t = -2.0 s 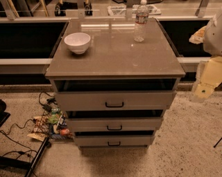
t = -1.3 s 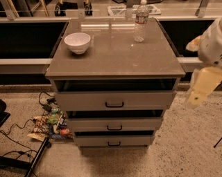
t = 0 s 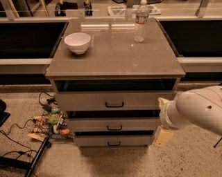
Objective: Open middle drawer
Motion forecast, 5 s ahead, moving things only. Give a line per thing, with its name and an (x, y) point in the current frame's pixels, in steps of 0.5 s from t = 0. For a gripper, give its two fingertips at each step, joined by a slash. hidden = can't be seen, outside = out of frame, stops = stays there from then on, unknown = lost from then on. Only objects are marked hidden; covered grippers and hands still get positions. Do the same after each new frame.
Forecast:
robot gripper with yellow fingers: (159, 99)/(157, 146) (155, 101)/(153, 147) (147, 108)/(147, 151) (142, 115)/(141, 154) (140, 120)/(137, 157) (139, 119)/(135, 153) (138, 115)/(134, 148) (139, 113)/(135, 145) (139, 111)/(136, 142) (139, 112)/(136, 141) (139, 113)/(136, 140)

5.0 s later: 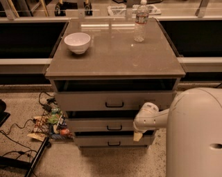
gray drawer with black handle: (114, 121) (114, 123) (114, 125) (114, 126) (114, 126) (114, 126) (114, 126) (114, 126) (114, 126) (114, 128) (114, 130)
robot gripper with yellow fingers: (139, 113)/(136, 140) (140, 117)/(138, 137) (142, 121)/(140, 133) (142, 123)/(142, 131) (142, 124)/(142, 131) (142, 124)/(142, 131) (142, 124)/(142, 131) (142, 122)/(141, 135) (143, 115)/(140, 149) (143, 121)/(141, 147) (142, 127)/(142, 146)

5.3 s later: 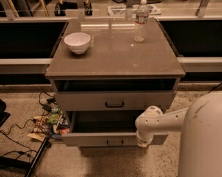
gray drawer with black handle: (114, 131) (114, 131) (114, 131) (114, 131) (114, 131) (114, 131) (114, 131) (114, 131) (114, 131) (115, 132) (115, 136)
robot gripper with yellow fingers: (142, 131)/(142, 145) (142, 131)/(142, 143) (142, 132)/(142, 141) (142, 131)/(142, 140) (142, 131)/(142, 142) (142, 127)/(141, 147) (143, 120)/(140, 155) (142, 118)/(140, 158) (141, 118)/(139, 158) (139, 128)/(136, 158) (137, 142)/(136, 155)

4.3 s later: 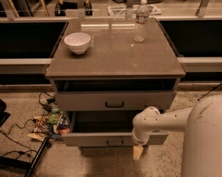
gray drawer with black handle: (114, 131) (115, 135) (115, 138) (115, 140) (115, 140) (115, 139) (115, 139) (115, 141) (116, 145) (116, 147) (116, 149)
robot gripper with yellow fingers: (139, 124)/(136, 159) (138, 138)/(136, 156) (138, 145)/(136, 157) (138, 148)/(136, 161) (137, 145)/(135, 162) (137, 141)/(135, 165) (137, 133)/(136, 173) (139, 143)/(137, 176) (140, 157)/(138, 176) (140, 162)/(139, 176) (140, 167)/(139, 176)

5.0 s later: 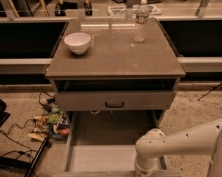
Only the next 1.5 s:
robot gripper with yellow fingers: (140, 167)/(139, 176) (147, 151)/(148, 175) (154, 136)/(158, 174) (159, 125)/(164, 173)

